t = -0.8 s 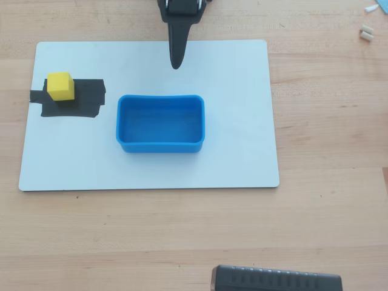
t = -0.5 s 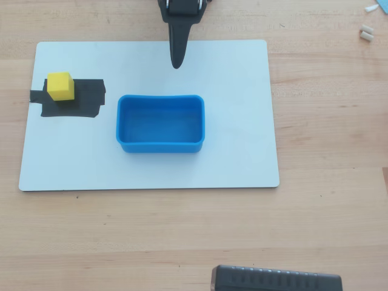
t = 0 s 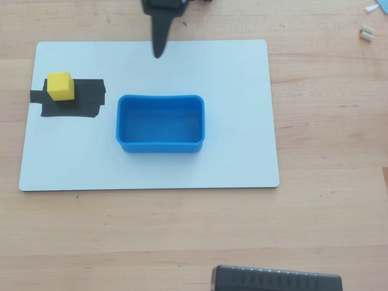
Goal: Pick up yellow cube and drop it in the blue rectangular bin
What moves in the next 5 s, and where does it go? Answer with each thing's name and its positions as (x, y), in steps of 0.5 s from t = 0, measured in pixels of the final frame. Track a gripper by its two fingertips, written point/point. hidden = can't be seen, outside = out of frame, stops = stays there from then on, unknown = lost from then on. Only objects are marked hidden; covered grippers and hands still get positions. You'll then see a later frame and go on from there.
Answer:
yellow cube: (61, 86) (61, 86) (61, 86) (61, 86) (60, 85) (64, 78) (104, 78) (165, 85) (172, 107) (177, 133) (177, 133)
gripper: (157, 57)/(157, 57) (90, 60)/(90, 60) (68, 73)/(68, 74) (64, 62)/(60, 93) (71, 68)/(68, 100) (70, 70)/(68, 88) (100, 59)/(97, 79) (170, 79)/(171, 98) (176, 106)/(178, 122) (176, 101)/(179, 121) (182, 62)/(183, 63)

